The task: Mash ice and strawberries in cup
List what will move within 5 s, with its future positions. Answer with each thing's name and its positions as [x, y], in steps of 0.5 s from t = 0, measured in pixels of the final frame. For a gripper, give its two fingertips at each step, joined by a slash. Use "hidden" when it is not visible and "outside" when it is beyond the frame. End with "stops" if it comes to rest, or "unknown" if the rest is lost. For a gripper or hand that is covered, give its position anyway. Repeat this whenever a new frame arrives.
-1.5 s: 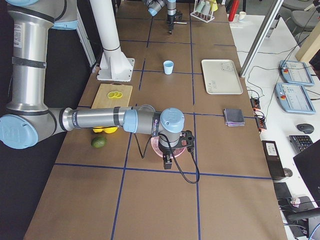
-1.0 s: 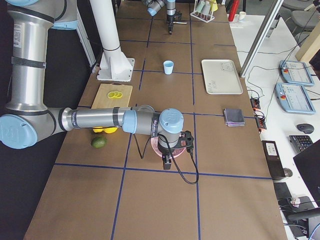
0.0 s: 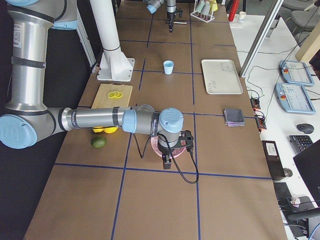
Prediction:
red strawberry: [170, 31] [169, 37] [168, 43] [165, 56] [167, 59] [168, 61] hidden hidden hidden hidden hidden
robot's left gripper: [172, 32]/[171, 33] [175, 32]/[175, 33] [168, 45]/[168, 47] [165, 57]/[165, 59] [168, 59]/[168, 61] [169, 57]/[169, 62] [169, 55]/[170, 61] [174, 43]/[173, 49] [180, 20]/[177, 25] [179, 4]/[176, 8] [179, 6]/[177, 10]

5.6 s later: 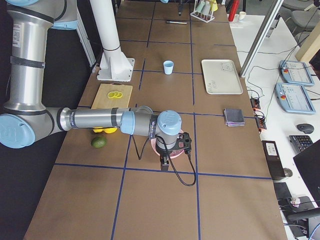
metal muddler with black tip: [177, 23] [177, 23] [177, 23] [177, 23] [177, 23] [177, 22] [180, 22] [182, 25] [183, 31] [183, 37] [182, 41]
robot's left gripper: [181, 13]/[180, 17] [182, 17]/[181, 22] [183, 20]/[181, 24] [182, 21]/[181, 26] [182, 23]/[181, 26] [182, 24]/[181, 26] [186, 24]/[185, 25] [194, 24]/[192, 25] [197, 23]/[195, 23] [191, 36]/[188, 36] [189, 38]/[185, 38]

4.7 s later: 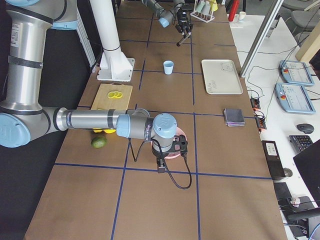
metal muddler with black tip: [183, 40] [180, 41] [177, 43] [173, 45] [171, 51] [170, 54] [171, 54] [172, 54] [175, 48] [178, 41] [179, 33]
robot's left gripper: [189, 38]/[185, 39] [188, 34]/[185, 35] [182, 32]/[178, 32] [176, 41]/[173, 42] [173, 48]/[169, 49] [172, 51]/[168, 52] [171, 53]/[168, 54] [174, 49]/[170, 50] [182, 42]/[178, 43] [182, 40]/[179, 42] [182, 37]/[180, 39]

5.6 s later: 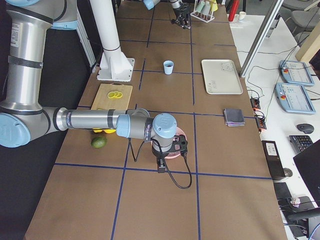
metal muddler with black tip: [182, 25] [183, 12] [182, 12] [180, 14] [179, 16] [177, 20] [176, 21] stops
robot's left gripper: [187, 27]/[184, 29] [190, 13]/[188, 15] [187, 10]/[187, 12] [184, 13]/[184, 15] [183, 18]/[183, 20] [181, 23]/[181, 24] [180, 23]/[180, 26] [181, 21]/[181, 26] [184, 15]/[183, 19] outside/[186, 2] outside

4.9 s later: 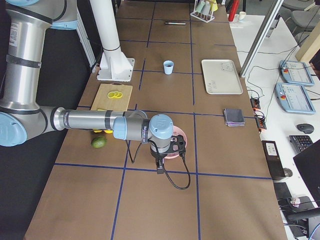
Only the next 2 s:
robot's left gripper: outside outside outside/[176, 1] stops

